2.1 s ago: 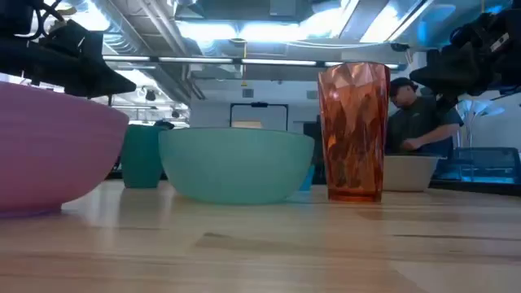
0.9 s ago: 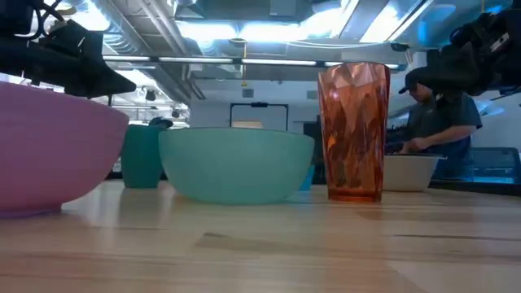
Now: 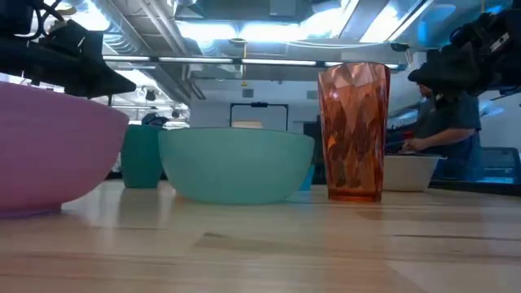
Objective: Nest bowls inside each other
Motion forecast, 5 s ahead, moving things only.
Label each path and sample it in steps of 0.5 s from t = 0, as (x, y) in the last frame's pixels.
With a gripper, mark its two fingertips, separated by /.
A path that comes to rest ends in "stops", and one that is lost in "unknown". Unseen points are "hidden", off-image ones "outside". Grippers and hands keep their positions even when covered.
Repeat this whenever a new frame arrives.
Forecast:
left gripper: (135, 86)/(133, 89) (135, 86)/(133, 89) (135, 86)/(133, 89) (135, 86)/(133, 89) (135, 86)/(133, 89) (135, 86)/(133, 89) (135, 86)/(133, 89) (136, 85)/(133, 87) (136, 83)/(133, 86) (133, 88)/(131, 90) (141, 94)/(134, 102)
right gripper: (409, 77)/(412, 80) (409, 77)/(412, 80) (409, 77)/(412, 80) (409, 77)/(412, 80) (409, 77)/(412, 80) (409, 77)/(412, 80) (409, 76)/(412, 79) (404, 80)/(408, 83) (399, 85)/(404, 88) (381, 102)/(391, 101) (365, 135)/(379, 130)

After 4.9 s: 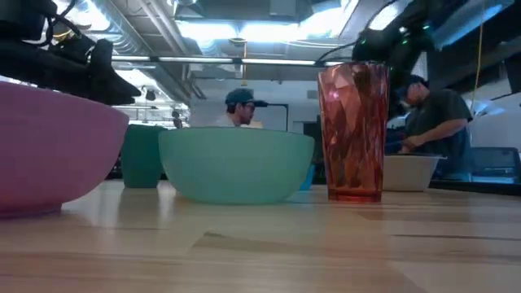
white bowl: (403, 173) (403, 173) (399, 167) (403, 173) (404, 173) (395, 161) (336, 101) (301, 88) (275, 89) (249, 91) (248, 111)
right gripper: (365, 130)/(379, 126) (367, 152)/(379, 147) (376, 162)/(381, 155) (376, 162)/(382, 156) (385, 169)/(389, 164) (382, 159)/(386, 155) (325, 94)/(329, 91) (290, 80)/(295, 76) (265, 80)/(269, 77) (239, 81)/(244, 78) (234, 93)/(239, 90)

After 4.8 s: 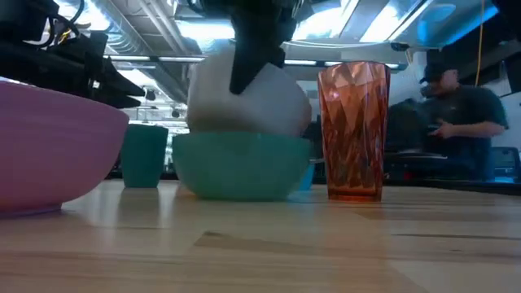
white bowl: (248, 101) (247, 127) (245, 157) (244, 163) stops
orange bowl: hidden (204, 168) (204, 168) (204, 168) (204, 168) (204, 168) (204, 168) (204, 168) (204, 168) (205, 168) (223, 127)
teal cup: (143, 155) (143, 155) (143, 155) (143, 155) (143, 155) (143, 155) (143, 155) (143, 155) (143, 155) (133, 155) (129, 155)
left gripper: (145, 93)/(140, 103) (145, 94)/(141, 104) (146, 93)/(142, 104) (145, 94)/(142, 101) (147, 82)/(145, 85) (175, 94)/(172, 96) (195, 106)/(191, 107) (205, 113)/(201, 113) (200, 141)/(199, 138) (199, 166)/(199, 162) (222, 120)/(219, 116)
right gripper: (234, 93)/(239, 90) (234, 93)/(239, 90) (231, 97)/(229, 90) (248, 77)/(246, 72) (297, 81)/(299, 77) (332, 102)/(336, 99) (345, 115)/(349, 111) (350, 122)/(354, 118) stops

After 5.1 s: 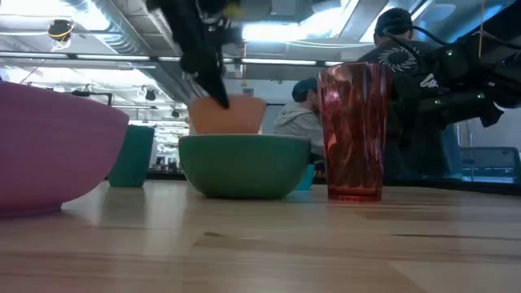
white bowl: (244, 163) (244, 163) (230, 160) (225, 161) (225, 161) (225, 161) (225, 161) (225, 161) (225, 161) (228, 161) (231, 161)
green bowl: (244, 166) (244, 166) (230, 165) (225, 165) (225, 165) (225, 165) (225, 165) (225, 165) (225, 165) (228, 165) (231, 165)
orange bowl: (227, 116) (234, 96) (231, 130) (226, 151) (226, 151) (226, 151) (226, 151) (226, 151) (226, 151) (229, 152) (232, 152)
pink bowl: (42, 148) (42, 148) (42, 148) (42, 148) (42, 148) (42, 148) (42, 148) (59, 134) (75, 120) (128, 128) (181, 136)
left gripper: (227, 107)/(224, 104) (235, 77)/(231, 76) (239, 122)/(235, 120) (238, 125)/(230, 133) (204, 78)/(198, 75) (94, 69)/(98, 65) (69, 114)/(81, 118) (77, 114)/(85, 116) (85, 114)/(90, 114) (125, 123)/(129, 124) (165, 131)/(169, 134)
right gripper: (352, 122)/(356, 118) (353, 123)/(357, 119) (356, 122)/(360, 118) (360, 119)/(364, 115) (379, 147)/(383, 141) stops

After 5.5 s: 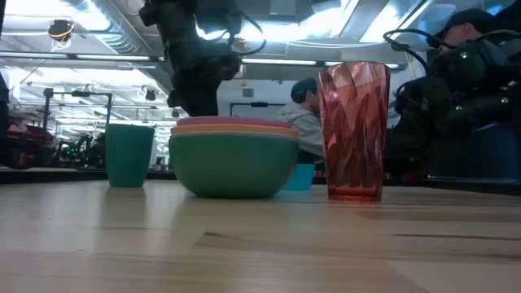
small blue bowl: (292, 177) (292, 177) (292, 177) (292, 177) (292, 177) (292, 177) (293, 170) (273, 131) (243, 81) hidden hidden
left gripper: (205, 140)/(208, 144) (200, 103)/(203, 100) (191, 77)/(193, 68) (164, 93)/(167, 84) (160, 95)/(163, 83) (157, 96)/(159, 83) (156, 97)/(159, 83) (154, 101)/(157, 89) (150, 106)/(155, 97) (146, 104)/(155, 97) (146, 104)/(155, 97)
right gripper: (381, 151)/(384, 144) (367, 141)/(371, 135) (348, 134)/(351, 128) (306, 138)/(304, 131) (305, 154)/(303, 148) (303, 170)/(301, 165) (302, 163)/(300, 159) (287, 126)/(285, 123) (264, 99)/(260, 96) (259, 137)/(256, 133) (254, 144)/(251, 140)

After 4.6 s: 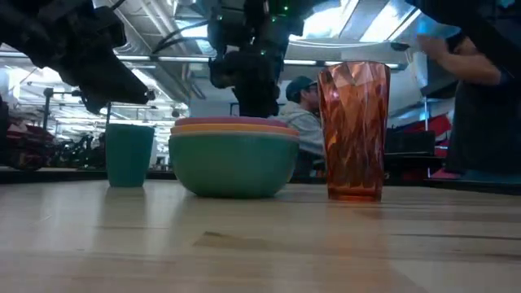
left gripper: (146, 103)/(155, 97) (146, 104)/(155, 97) (146, 104)/(155, 97) (146, 104)/(155, 97) (143, 109)/(150, 100) (143, 110)/(147, 99) (151, 96)/(155, 87) (147, 92)/(151, 84) (130, 111)/(131, 105) (126, 137)/(124, 135) (125, 148)/(122, 144)
right gripper: (258, 145)/(256, 141) (253, 144)/(250, 140) (251, 144)/(248, 139) (244, 129)/(244, 124) (247, 92)/(253, 87) (290, 75)/(294, 71) (344, 87)/(348, 87) (375, 95)/(380, 98) stops

